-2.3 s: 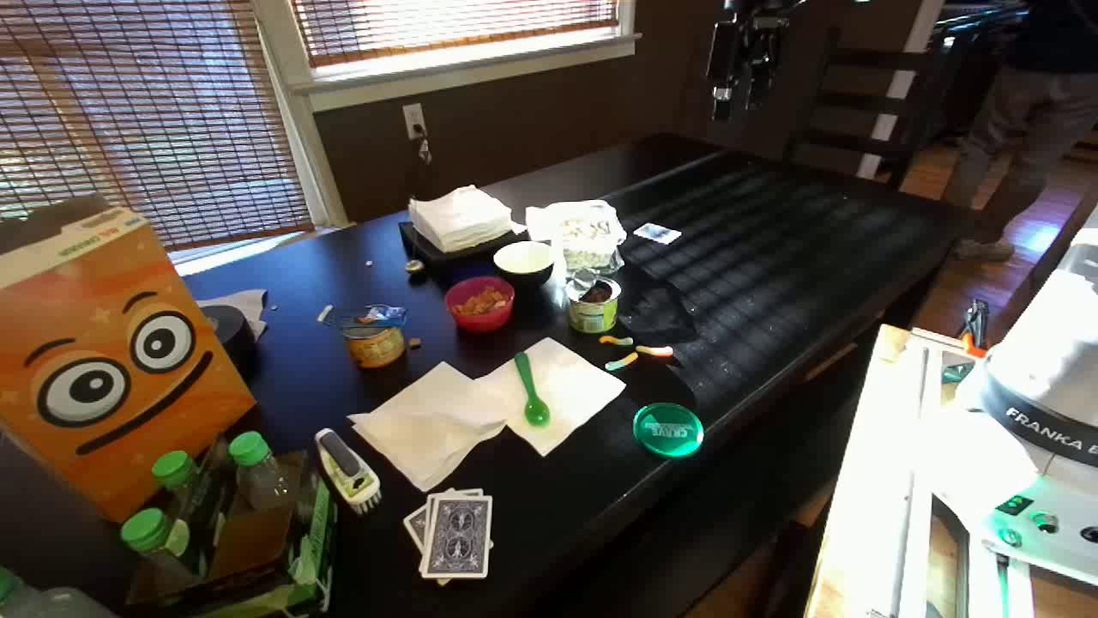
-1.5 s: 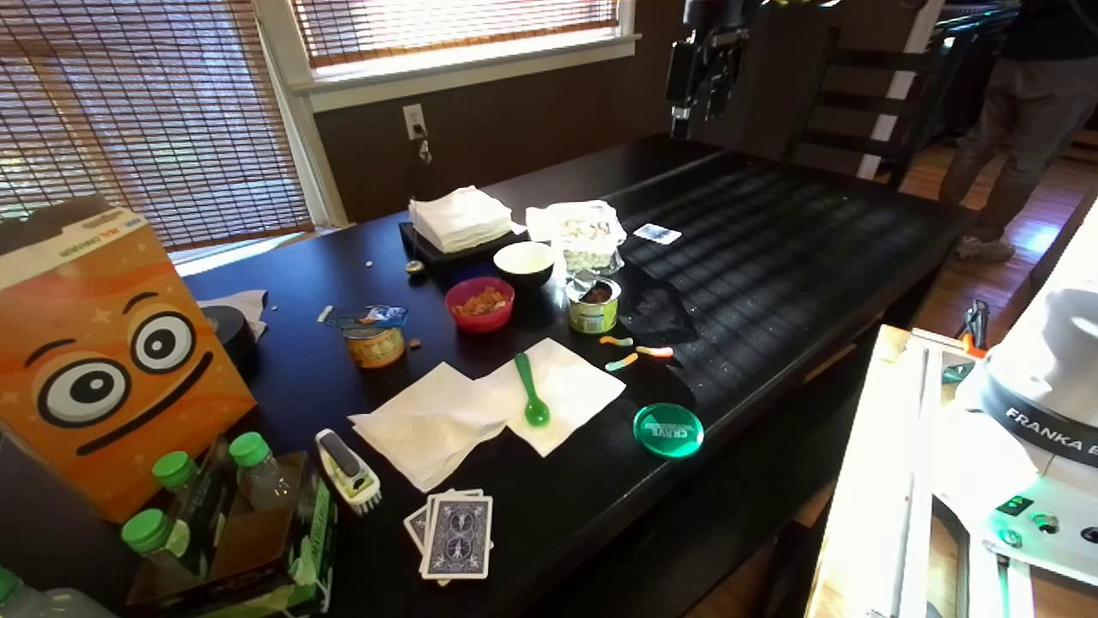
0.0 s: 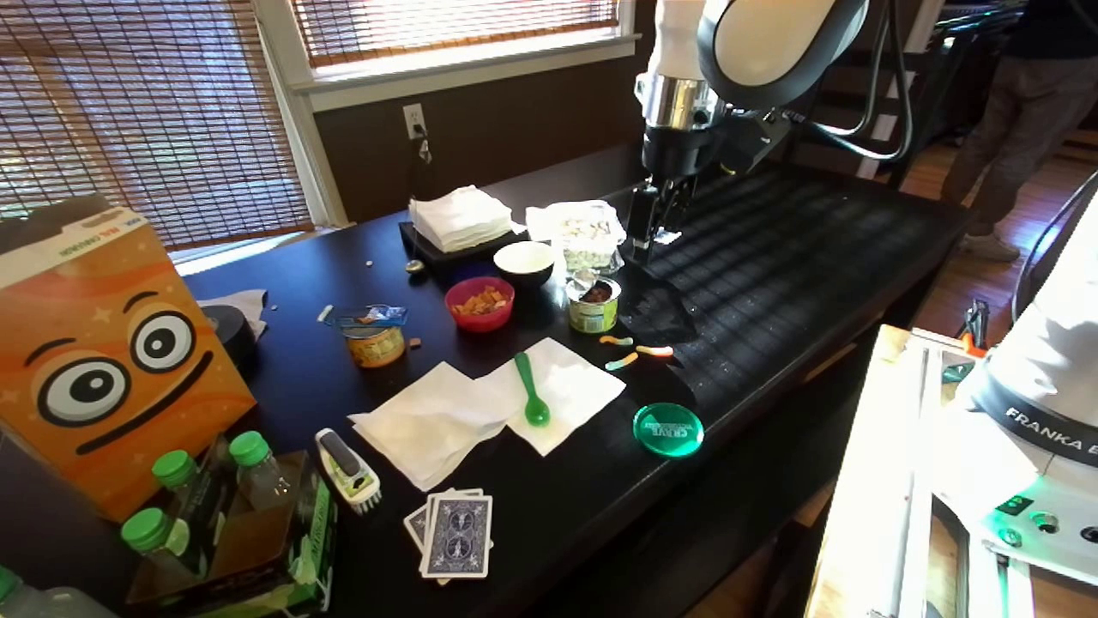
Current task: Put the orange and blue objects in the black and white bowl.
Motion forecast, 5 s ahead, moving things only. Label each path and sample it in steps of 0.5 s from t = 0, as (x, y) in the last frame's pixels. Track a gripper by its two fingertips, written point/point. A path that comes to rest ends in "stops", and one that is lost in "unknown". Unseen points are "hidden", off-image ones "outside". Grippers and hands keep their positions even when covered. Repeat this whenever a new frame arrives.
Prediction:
red and orange gummy worm: (654, 352) (654, 352) (654, 352) (654, 352) (654, 352) (654, 352) (654, 352) (655, 348) (657, 343) (656, 334) (655, 303)
gripper: (669, 230)/(641, 258) (668, 250)/(639, 278) (676, 286)/(649, 316) (677, 320)/(658, 350) (672, 334)/(655, 364) (666, 334)/(648, 364) (663, 335)/(648, 365) (654, 342)/(647, 356) (650, 343)/(649, 345) (649, 338)/(648, 340) (649, 304)/(648, 306)

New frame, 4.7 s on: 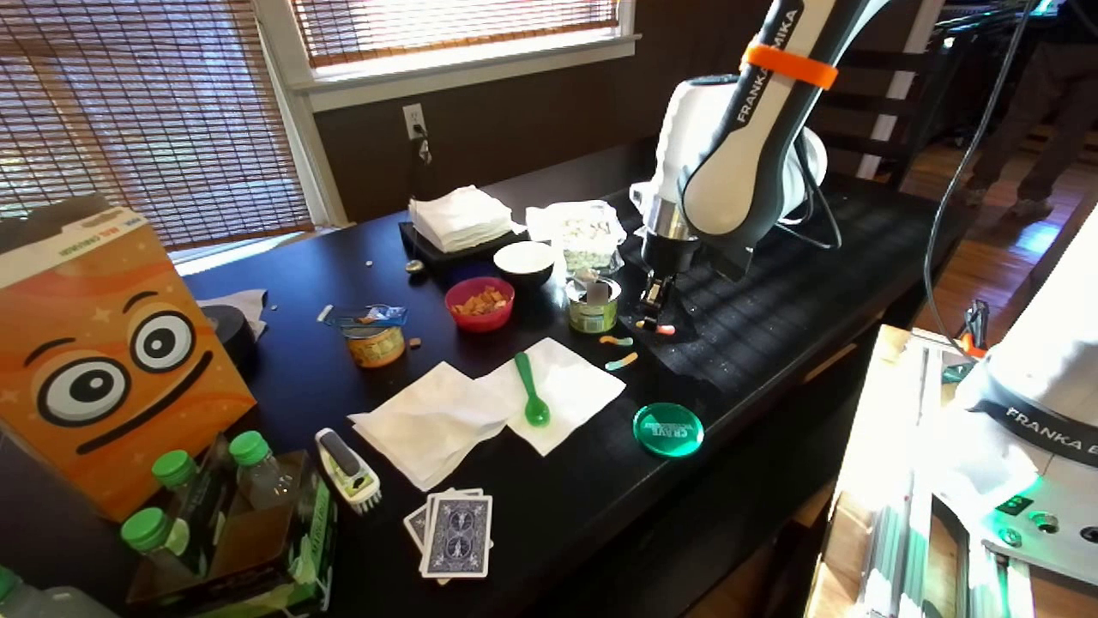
red and orange gummy worm: (655, 326) (654, 283) (616, 239) (593, 233) (585, 228) (554, 214) (530, 211) (520, 213) hidden hidden hidden
gripper: (649, 326)/(648, 328) (648, 283)/(647, 285) (608, 237)/(607, 238) (587, 231)/(586, 233) (578, 226)/(577, 228) (549, 213)/(548, 214) (526, 212)/(525, 213) (515, 214)/(514, 215) (509, 215)/(509, 217) (515, 208)/(509, 222) (517, 191)/(505, 219)

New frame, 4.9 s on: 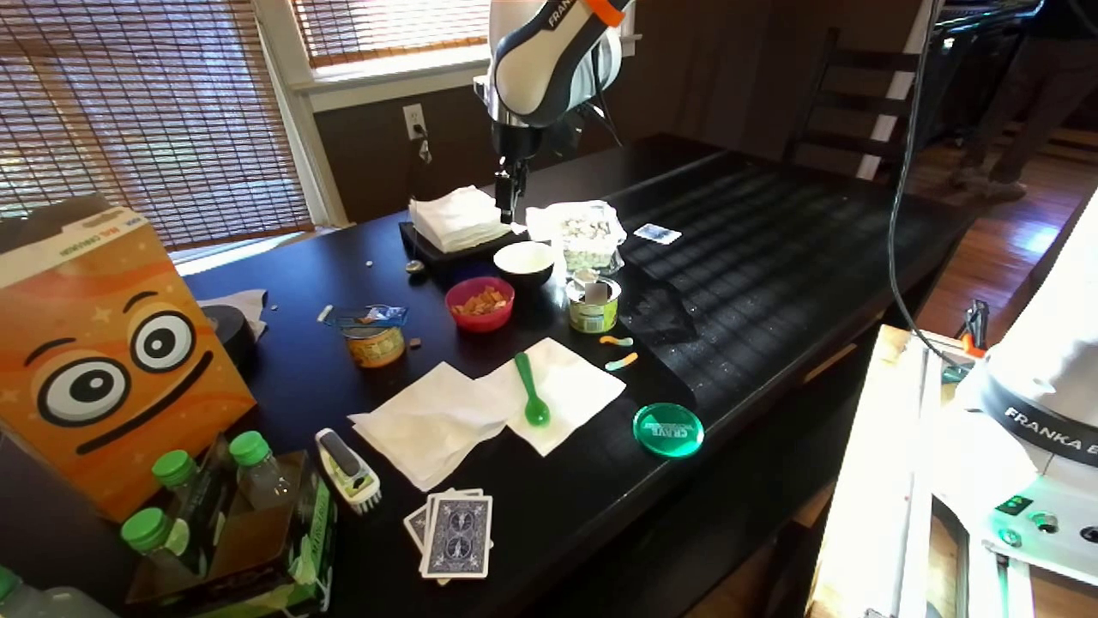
gripper: (518, 194)/(507, 220) (519, 185)/(506, 212) (559, 196)/(547, 221) (585, 240)/(586, 271) (591, 277)/(604, 316) (596, 296)/(619, 334) (597, 306)/(623, 342) (588, 324)/(624, 359) (599, 339)/(636, 372) stops

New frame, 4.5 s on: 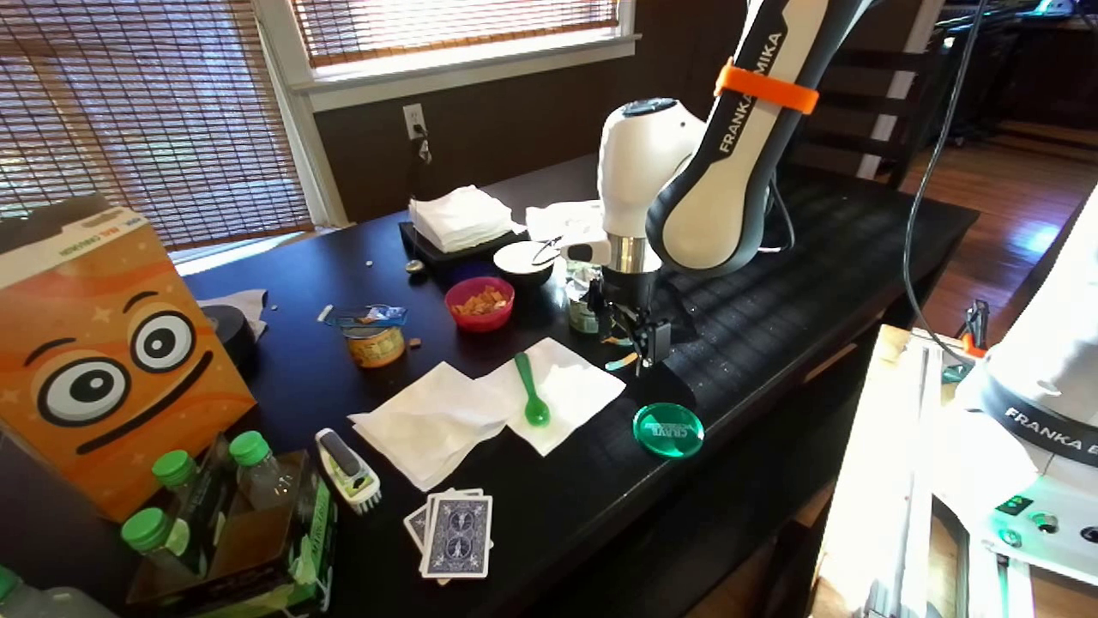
blue and orange gummy worm: (621, 362) (621, 362) (621, 362) (620, 361) (616, 358) (615, 352) (606, 336) (588, 282) (558, 242) (533, 229) (527, 233)
gripper: (604, 339)/(640, 372) (605, 344)/(639, 376) (605, 350)/(633, 376) (607, 356)/(618, 367) (606, 364)/(609, 366) (604, 355)/(606, 357) (597, 340)/(599, 342) (577, 282)/(577, 283) (549, 239)/(549, 241) (525, 226)/(524, 227) (518, 233)/(517, 234)

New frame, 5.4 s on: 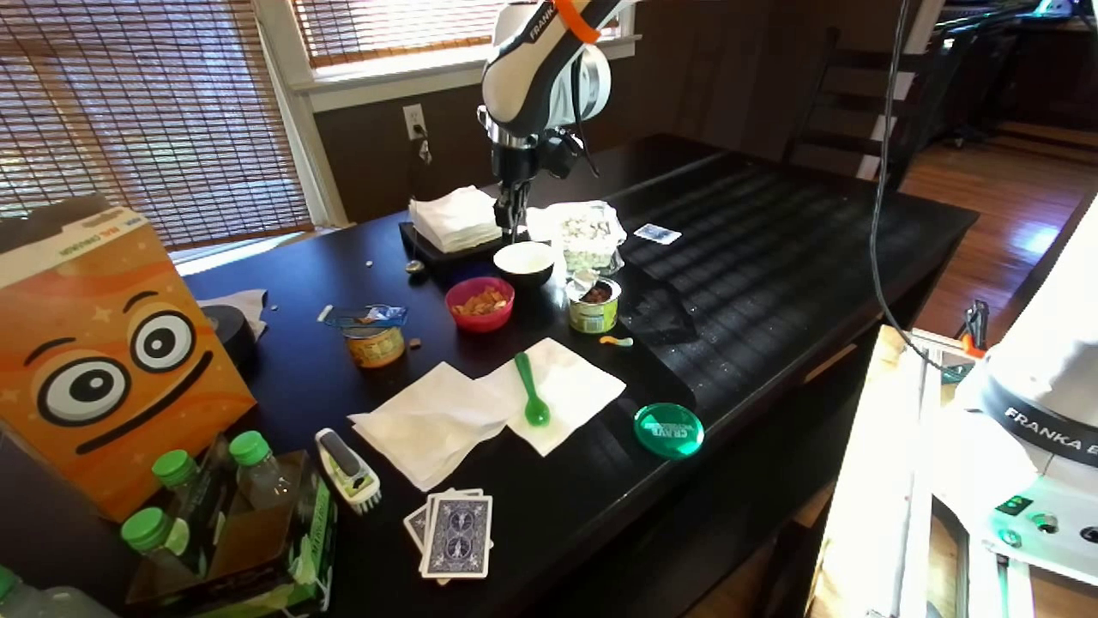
gripper: (512, 234)/(508, 240) (507, 221)/(498, 240) (523, 224)/(532, 251) (577, 262)/(594, 291) (616, 296)/(623, 329) (628, 309)/(627, 349) (619, 304)/(617, 344) (634, 329)/(630, 366) (633, 328)/(626, 363) (625, 327)/(617, 360) (614, 336)/(609, 352)

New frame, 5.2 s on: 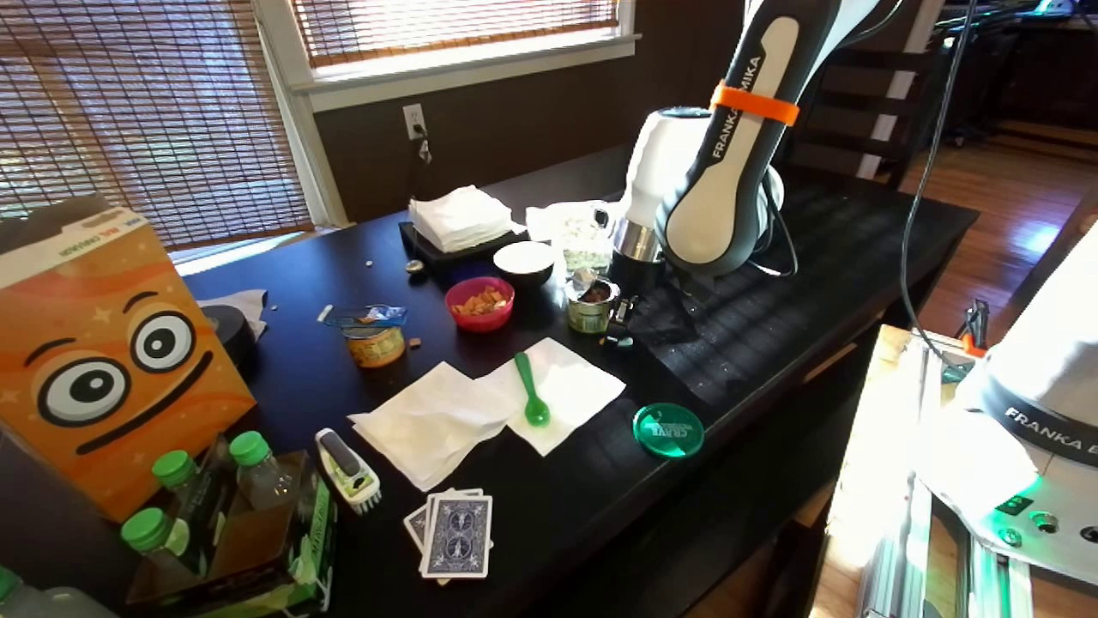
blue and orange gummy worm: (616, 340) (607, 345) (596, 349) (578, 332) (560, 283) (543, 246) (528, 233) (519, 238) (515, 252) hidden hidden
gripper: (610, 338)/(608, 348) (603, 345)/(602, 347) (591, 354)/(590, 356) (568, 332)/(568, 334) (546, 283)/(546, 285) (543, 240)/(542, 242) (525, 233)/(525, 235) (517, 237)/(517, 238) (516, 236)/(513, 248) (515, 222)/(507, 247) (523, 217)/(511, 242)

